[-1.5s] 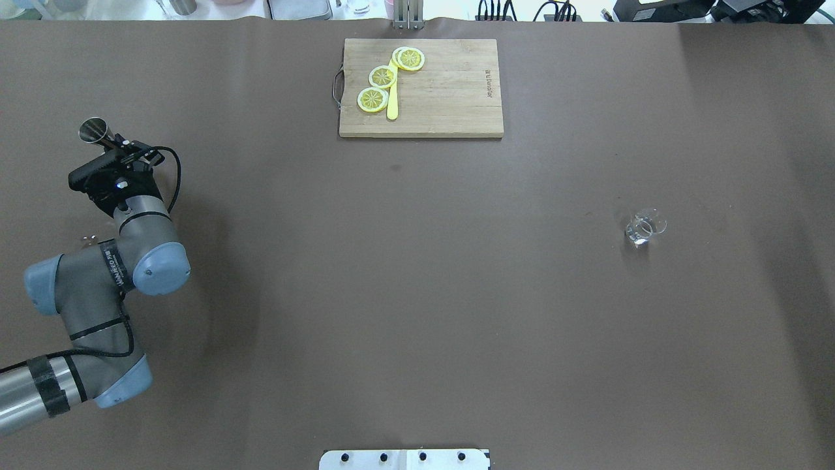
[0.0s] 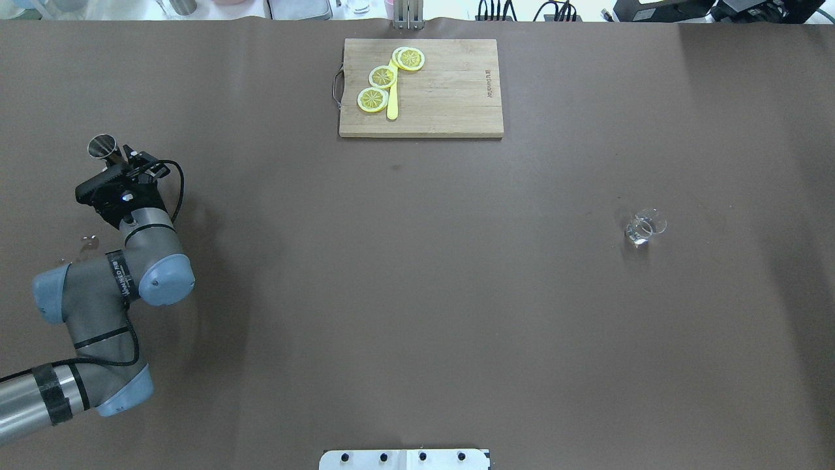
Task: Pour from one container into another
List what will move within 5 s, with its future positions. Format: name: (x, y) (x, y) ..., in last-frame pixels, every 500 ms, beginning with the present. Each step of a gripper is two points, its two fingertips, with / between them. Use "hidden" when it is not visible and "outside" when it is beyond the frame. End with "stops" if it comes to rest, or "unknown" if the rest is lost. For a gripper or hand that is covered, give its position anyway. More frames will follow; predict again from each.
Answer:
robot's left gripper: (112, 157)/(128, 149) (101, 164)/(137, 146) (82, 166)/(129, 144) (67, 156)/(117, 135) (44, 134)/(101, 115) (43, 120)/(108, 111) (68, 133)/(134, 138) (116, 159)/(174, 179) (130, 157)/(175, 189) (53, 113)/(92, 152) outside

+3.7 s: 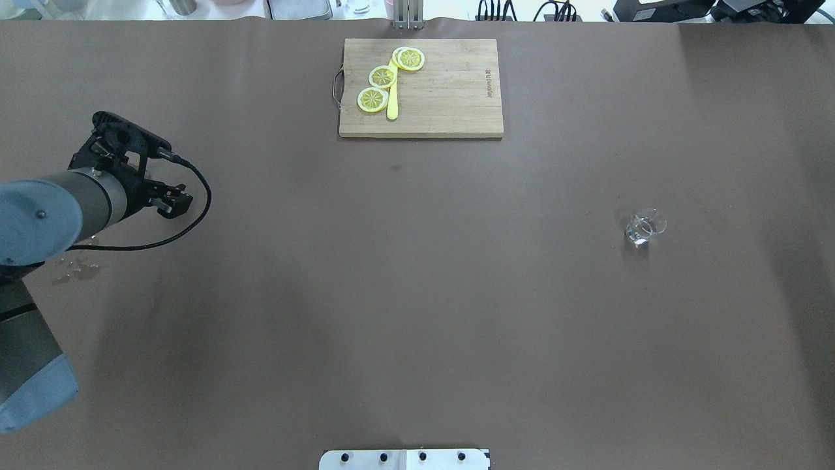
robot's left gripper: (129, 162)/(181, 189) (111, 142)/(152, 179) outside/(27, 131) outside outside outside outside stops

